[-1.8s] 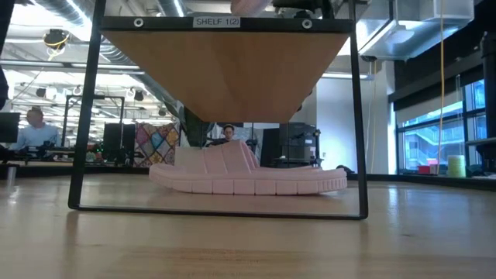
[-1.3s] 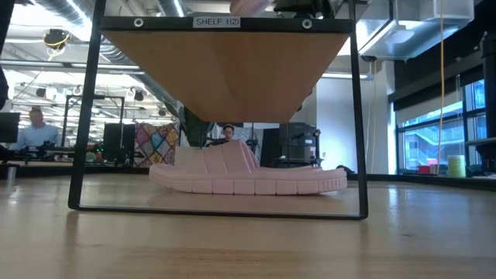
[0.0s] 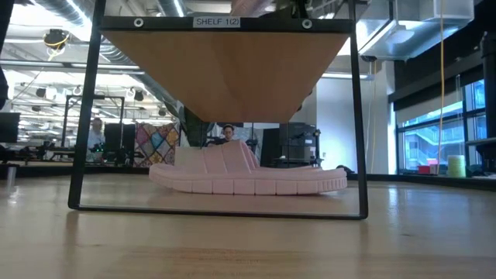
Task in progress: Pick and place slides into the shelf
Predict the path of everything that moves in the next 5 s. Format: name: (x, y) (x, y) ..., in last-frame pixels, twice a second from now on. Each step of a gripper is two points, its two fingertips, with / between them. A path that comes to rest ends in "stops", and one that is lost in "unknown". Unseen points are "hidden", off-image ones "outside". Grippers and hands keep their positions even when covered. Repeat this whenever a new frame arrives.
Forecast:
pink slide sandal: (251, 6) (250, 5) (248, 2) hidden hidden (426, 19) (448, 36) (450, 83) (445, 137) (432, 159) (413, 160)
robot's left gripper: outside outside outside outside outside outside (144, 27)/(155, 11) stops
robot's right gripper: outside/(252, 19) (244, 3)/(248, 11) (244, 1)/(247, 7) outside outside outside outside outside outside outside outside

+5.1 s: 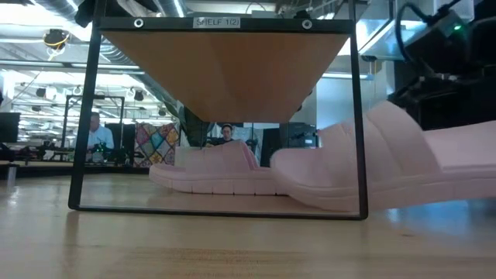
pink slide sandal: (409, 160) (389, 167) (384, 173) (383, 175) (385, 178) (386, 179) (386, 179) (384, 179) (377, 179) (369, 179) (346, 178)
wooden shelf with black frame: (223, 97) (215, 97) (212, 97) stops
robot's right gripper: outside (487, 163)/(483, 180) (474, 170)/(472, 193) (474, 165)/(472, 199) (466, 161)/(473, 203) (435, 134)/(441, 167) (475, 97)/outside outside outside outside (475, 185)/(476, 185)

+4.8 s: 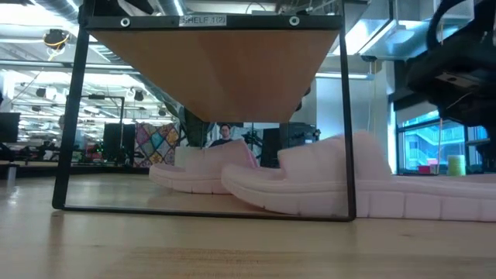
pink slide sandal: (364, 179) (318, 176) (271, 174) (240, 173) (233, 174) stops
robot's left gripper: (142, 31)/(150, 14) (142, 31)/(150, 14) (142, 31)/(150, 14) (142, 31)/(151, 14) (142, 31)/(150, 14) (142, 32)/(150, 15) (140, 33)/(151, 21) (132, 34)/(147, 27) (108, 21)/(119, 12) (111, 20)/(113, 3) (123, 41)/(123, 24)
robot's right gripper: outside (426, 173)/(427, 173) (384, 173)/(385, 173) (346, 184)/(346, 184) (335, 175)/(345, 184) (354, 148)/(382, 168) (352, 64)/(360, 81) (337, 39)/(338, 50) (368, 24)/(367, 35) (376, 17)/(375, 28) (379, 9)/(378, 21)

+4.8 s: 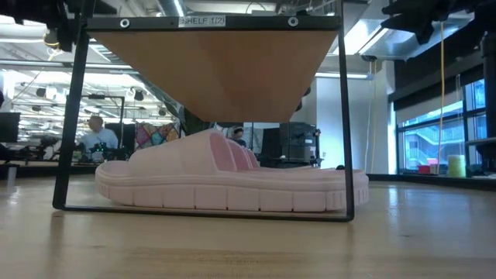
robot's left gripper: (116, 31)/(117, 15) (130, 65)/(131, 50) (135, 82)/(138, 69) (133, 83)/(138, 76) stops
robot's right gripper: (377, 14)/(376, 25) (385, 1)/(383, 14) outside/(396, 7) outside/(405, 10) (392, 36)/(390, 45) (377, 59)/(376, 67) (373, 74)/(372, 81) (372, 83)/(372, 91) stops

